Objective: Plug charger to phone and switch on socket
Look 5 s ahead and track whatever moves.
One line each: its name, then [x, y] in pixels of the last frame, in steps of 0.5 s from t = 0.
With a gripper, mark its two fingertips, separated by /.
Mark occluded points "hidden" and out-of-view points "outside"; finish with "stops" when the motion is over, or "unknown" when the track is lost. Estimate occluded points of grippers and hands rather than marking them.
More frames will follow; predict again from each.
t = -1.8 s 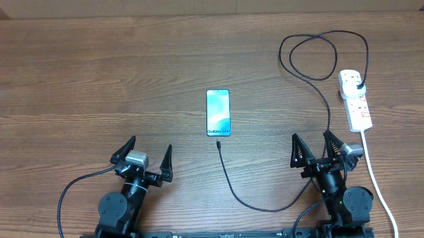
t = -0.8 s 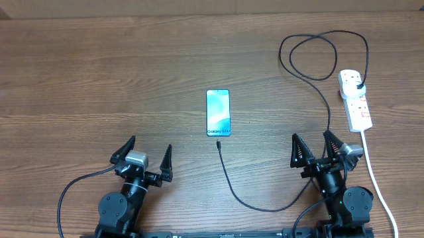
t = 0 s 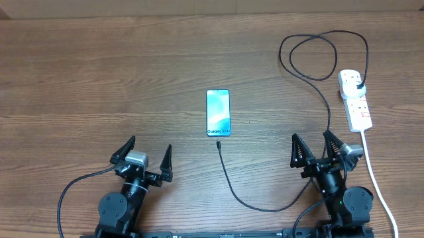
robot's left gripper: [135, 138]/[169, 146] [135, 138]/[169, 146] [135, 138]/[169, 146] [135, 138]/[169, 146] [135, 138]/[169, 146] [133, 138]/[168, 145] [119, 136]/[158, 144] [97, 135]/[143, 147] [113, 95]/[159, 107] [133, 71]/[175, 73] [158, 92]/[194, 87]

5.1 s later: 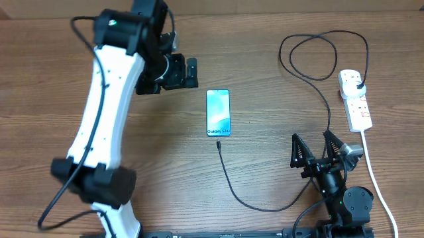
robot's left gripper: [162, 92]/[197, 87] [192, 104]/[192, 104] [200, 108]/[206, 107] [202, 104]/[216, 103] [197, 105]/[228, 104] [199, 116]/[228, 114] [199, 115]/[228, 113] [200, 115]/[228, 113] [200, 115]/[229, 113] [201, 115]/[230, 112] [206, 117]/[235, 114]

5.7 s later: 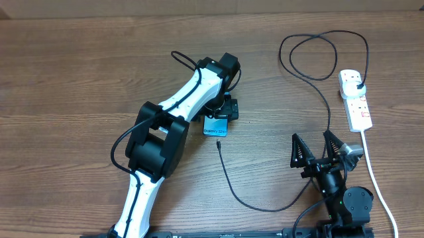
blue-screen smartphone: [216, 113] [214, 115] [213, 119] [213, 125] [213, 125] [212, 123] [212, 122] [213, 121] stops
black charger cable plug: [219, 144] [219, 144] [215, 147] [209, 153] stops
robot's left gripper: [199, 121]/[228, 120] [201, 111]/[229, 110] [200, 118]/[223, 118] [198, 123]/[227, 122] [198, 122]/[227, 125] [198, 121]/[227, 124] [200, 123]/[224, 126] [202, 119]/[224, 119] [198, 120]/[227, 118] stops

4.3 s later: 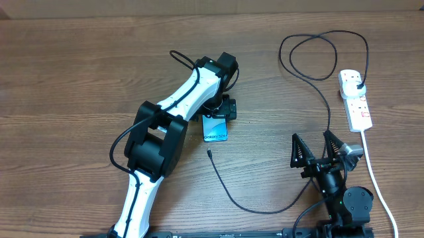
robot's left gripper: [198, 120]/[227, 120] [198, 120]/[227, 120] [198, 120]/[227, 120] [198, 120]/[227, 120] [198, 120]/[227, 120] [199, 119]/[227, 119] [205, 116]/[229, 118] [207, 116]/[234, 117] stops
robot's right gripper: [296, 136]/[325, 132] [296, 136]/[325, 132] [294, 140]/[324, 129] [312, 107]/[349, 103] [290, 87]/[322, 92] [280, 99]/[309, 108] [279, 108]/[308, 117] [278, 112]/[307, 121] [276, 112]/[304, 121] [271, 114]/[298, 123] [270, 122]/[296, 131]

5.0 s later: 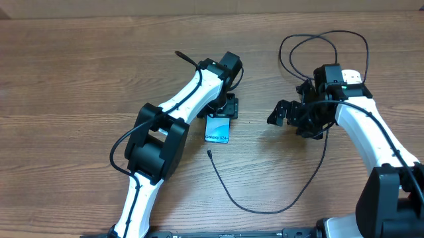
blue-screen smartphone: [218, 120] [221, 123] [223, 125] [223, 125] [221, 124] [220, 124] [216, 125] [214, 120] [218, 113] [224, 114] [227, 114]
robot's left gripper: [208, 118]/[230, 119] [211, 127]/[233, 125] [209, 127]/[238, 123] [208, 124]/[235, 124] [207, 123]/[233, 125] [206, 122]/[235, 124] [208, 123]/[230, 123] [204, 118]/[226, 118] [209, 114]/[232, 113] [215, 116]/[238, 115] [220, 116]/[242, 114]
robot's right gripper: [270, 122]/[296, 131] [260, 128]/[282, 137] [263, 129]/[286, 140] [270, 111]/[296, 121] [270, 111]/[296, 121] [271, 111]/[297, 121] [271, 111]/[297, 121] [266, 110]/[290, 121] [243, 124]/[262, 131] [221, 125]/[234, 130] [223, 126]/[231, 129]

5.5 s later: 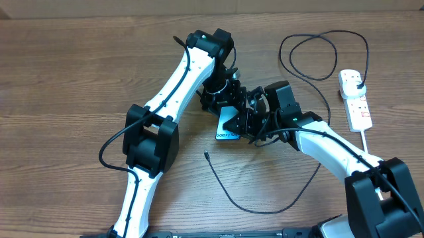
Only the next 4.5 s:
blue-screen smartphone: [230, 114] [231, 115] [230, 98] [233, 85] [232, 78] [233, 77] [211, 104] [217, 119] stops
robot's left gripper: [223, 116]/[244, 114] [217, 114]/[247, 113] [230, 102]/[248, 95] [238, 84]/[244, 78] [240, 75]/[240, 73] [240, 75]/[240, 75] [214, 100]/[215, 100] [218, 115]/[218, 115] [214, 115]/[219, 116] [213, 117]/[218, 118]
robot's right gripper: [226, 127]/[229, 128] [229, 127]/[229, 127] [229, 111]/[229, 111] [230, 99]/[230, 99] [229, 94]/[229, 94] [226, 91]/[230, 97] [241, 104]/[253, 115] [255, 115]/[274, 127] stops

